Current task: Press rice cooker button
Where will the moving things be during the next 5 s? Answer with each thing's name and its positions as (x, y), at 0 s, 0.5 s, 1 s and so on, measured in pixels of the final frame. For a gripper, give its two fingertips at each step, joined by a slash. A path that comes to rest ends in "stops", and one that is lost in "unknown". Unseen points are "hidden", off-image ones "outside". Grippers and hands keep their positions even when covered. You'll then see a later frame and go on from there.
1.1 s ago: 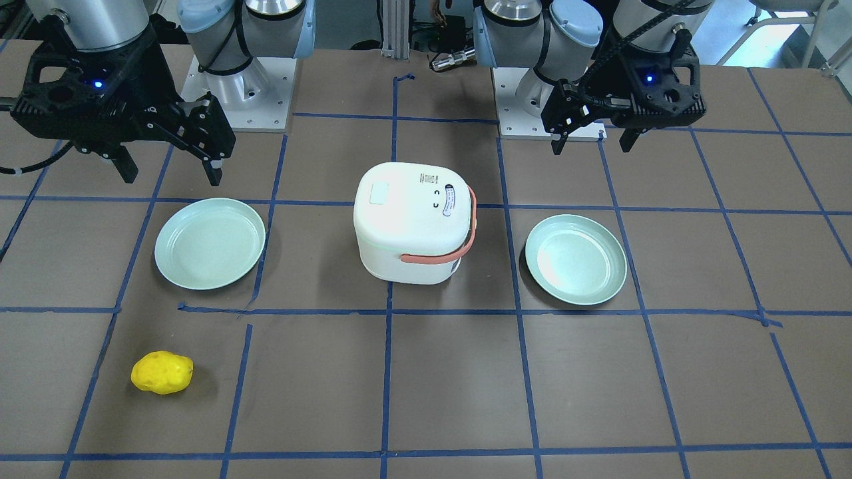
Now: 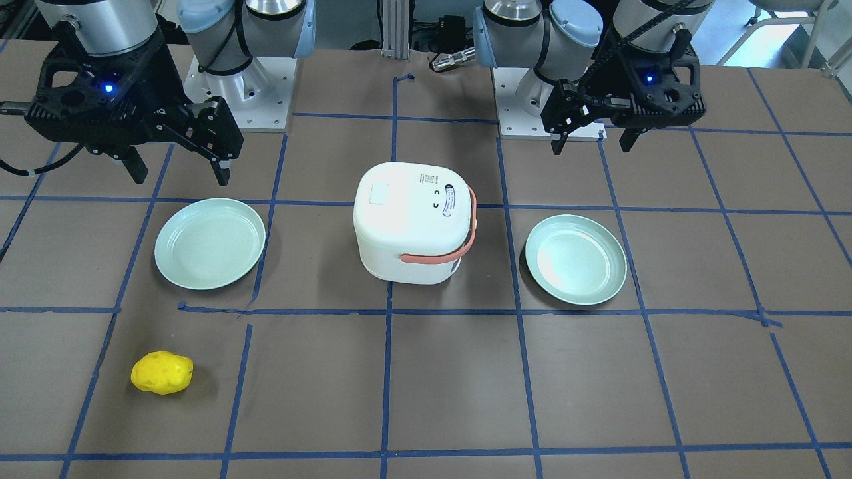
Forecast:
robot's right gripper: (222, 182)/(146, 178) (238, 184)/(167, 179) (300, 194)/(277, 193) (347, 198)/(347, 198) (371, 203)/(370, 203) (372, 201)/(371, 201) (372, 202)/(371, 202) (358, 196)/(307, 192) (279, 197)/(207, 194) (241, 200)/(166, 199) (241, 199)/(167, 198)

